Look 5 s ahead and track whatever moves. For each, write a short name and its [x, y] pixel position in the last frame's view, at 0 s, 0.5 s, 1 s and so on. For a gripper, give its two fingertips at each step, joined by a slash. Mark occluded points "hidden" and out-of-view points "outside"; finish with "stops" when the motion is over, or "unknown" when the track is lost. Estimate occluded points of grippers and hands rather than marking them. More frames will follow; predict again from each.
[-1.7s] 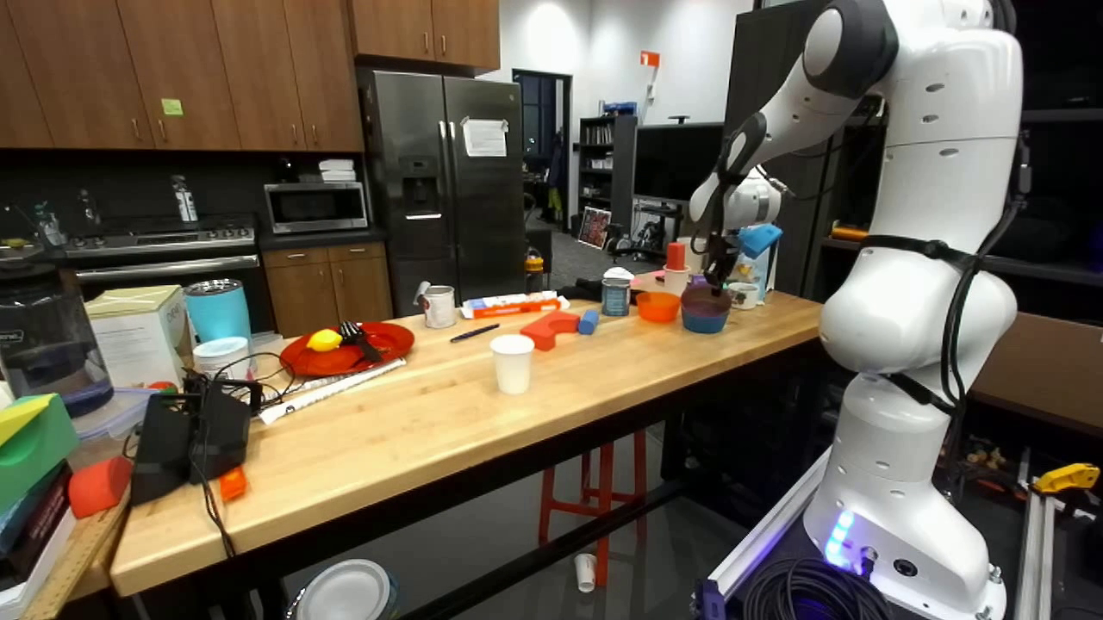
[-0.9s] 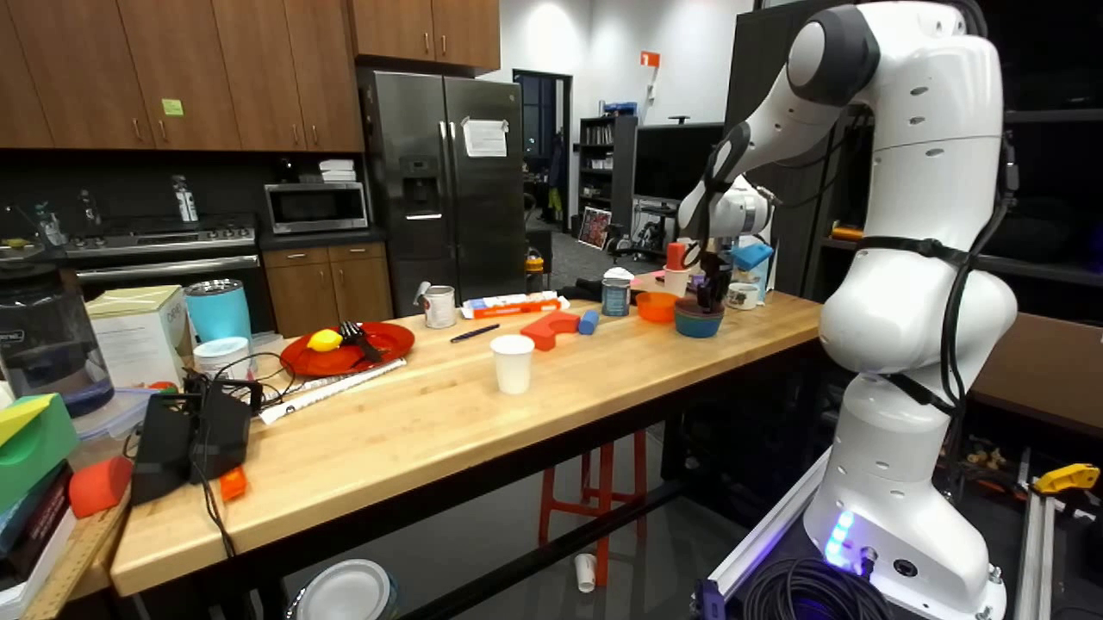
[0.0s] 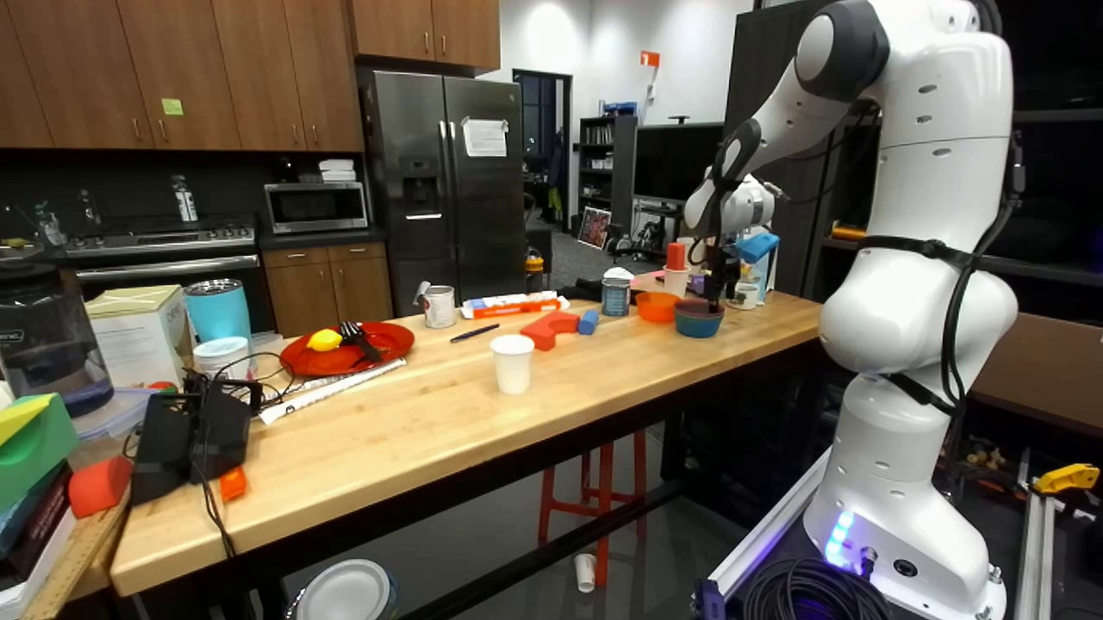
purple bowl: [698, 313] [700, 314] [701, 315] [707, 310] [710, 293] [724, 265] [718, 260] [708, 257] [695, 257] [680, 257] [667, 261]
teal bowl: [698, 320] [699, 322] [700, 324] [707, 319] [710, 303] [723, 270] [718, 263] [708, 261] [695, 260] [680, 260] [667, 264]
gripper: [730, 300]/[715, 313] [724, 308]/[712, 320] [720, 317]/[715, 321] [716, 304]/[715, 306] [718, 287]/[718, 288] [733, 255]/[732, 256] [721, 248]/[721, 249] [709, 243]/[709, 245] [706, 244]/[706, 246] [683, 236]/[683, 238] [665, 249]/[666, 250]

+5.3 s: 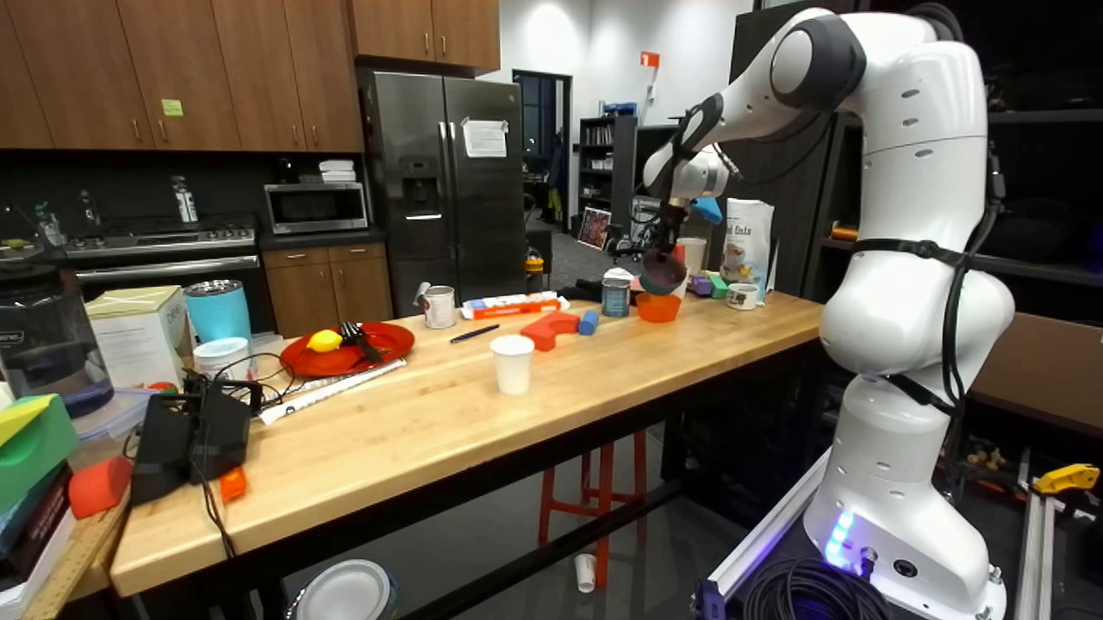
purple bowl: [664, 270] [655, 287] [650, 295] [648, 298] [646, 300] [645, 301] [648, 302] [654, 304] stops
teal bowl: [664, 276] [654, 293] [650, 301] [648, 303] [646, 305] [645, 307] [648, 307] [654, 308] stops
gripper: [661, 259]/[661, 261] [652, 278]/[653, 279] [646, 287]/[647, 288] [638, 292]/[641, 295] [637, 283]/[646, 290] [637, 283]/[648, 291] [640, 293]/[645, 296] [645, 296]/[646, 297] [645, 299]/[649, 300] [650, 290]/[664, 293] [651, 283]/[668, 287]

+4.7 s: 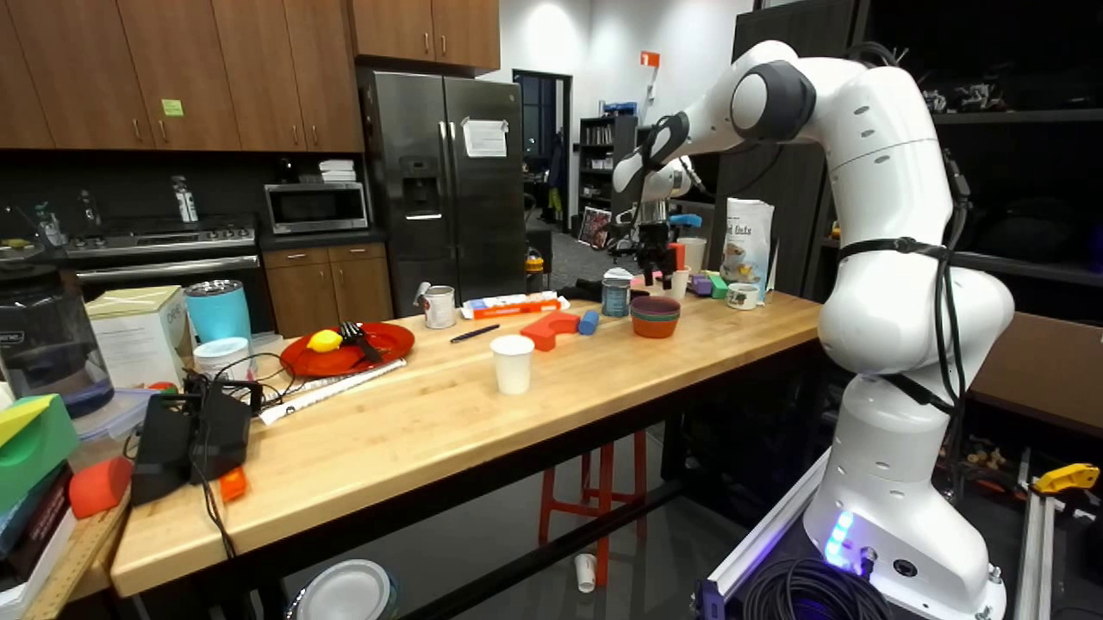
gripper: [651, 286]/[668, 289] [651, 282]/[668, 286] [646, 285]/[663, 289] [642, 291]/[659, 295] [637, 295]/[655, 298] [631, 298]/[648, 300] [630, 299]/[647, 301] [626, 301]/[645, 302] [625, 303]/[644, 303] [638, 273]/[660, 278] [654, 189]/[678, 199]

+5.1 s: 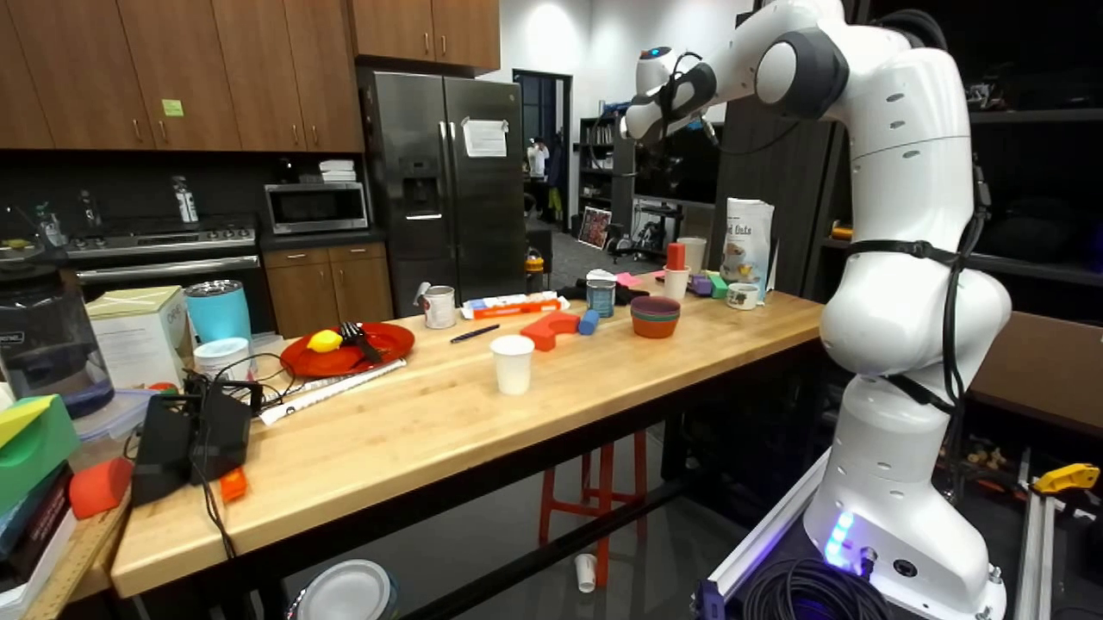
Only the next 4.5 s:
gripper: [648, 178]/[672, 190] [639, 148]/[662, 169] [657, 136]/[677, 164] [670, 163]/[688, 194] [677, 225]/[698, 251] [683, 224]/[703, 251] [623, 163]/[646, 191] [578, 151]/[604, 180] [583, 149]/[608, 176] [603, 130]/[624, 160]

